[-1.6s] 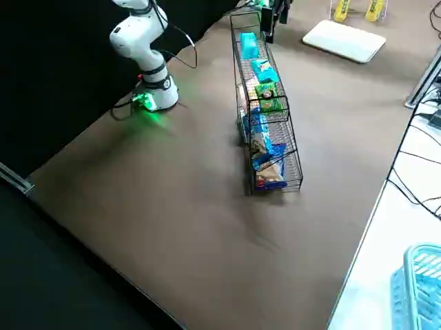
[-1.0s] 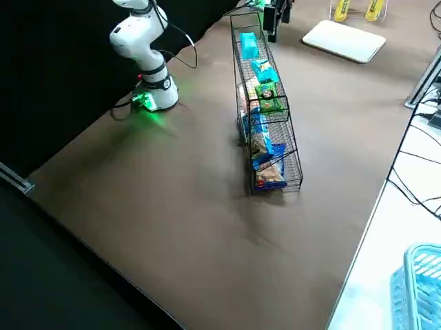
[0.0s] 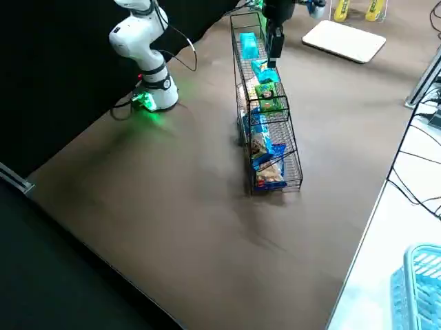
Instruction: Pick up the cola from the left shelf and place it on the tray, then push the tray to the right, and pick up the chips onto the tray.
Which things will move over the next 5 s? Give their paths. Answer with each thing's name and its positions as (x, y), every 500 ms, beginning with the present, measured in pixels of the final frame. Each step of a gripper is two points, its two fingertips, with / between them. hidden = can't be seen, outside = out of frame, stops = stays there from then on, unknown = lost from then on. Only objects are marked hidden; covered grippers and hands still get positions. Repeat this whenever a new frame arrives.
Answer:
teal chips bag: (265, 71) (263, 71) (262, 71) (260, 70) (259, 65) (258, 59) (258, 54) (264, 47) (271, 39) (278, 33) (276, 37)
red cola bottle: hidden hidden hidden hidden hidden hidden (358, 3) (355, 10) (351, 18) (348, 25) (348, 25)
left gripper: (271, 67)/(276, 56) (267, 71)/(271, 62) (262, 74)/(266, 68) (259, 71)/(263, 66) (258, 65)/(262, 60) (257, 58)/(261, 54) (256, 51)/(261, 47) (261, 44)/(266, 40) (267, 37)/(271, 34) (273, 31)/(277, 28) (273, 34)/(276, 31)

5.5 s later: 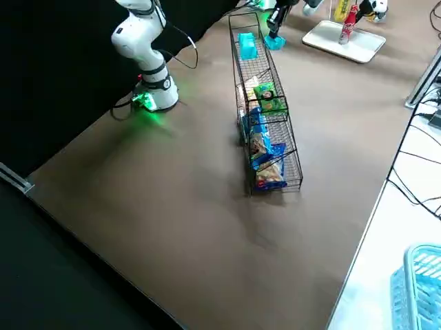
teal chips bag: (274, 42) (283, 37) (291, 34) (297, 47) (303, 60) (307, 71) (305, 74) (304, 77) stops
white tray: (344, 41) (343, 43) (342, 47) (330, 55) (319, 64) (309, 72) stops
left gripper: (272, 37)/(275, 34) (279, 33)/(282, 30) (286, 31)/(290, 28) (293, 44)/(297, 42) (300, 57)/(304, 55) (306, 69)/(310, 66) (306, 71)/(310, 68) (306, 73)/(311, 70) (306, 73)/(313, 66) (302, 65)/(309, 57) (295, 54)/(302, 46)
right gripper: (350, 22)/(354, 24) (349, 23)/(353, 26) (347, 26)/(351, 28) (337, 35)/(341, 37) (328, 44)/(331, 46) (320, 52)/(323, 54) outside outside outside outside outside

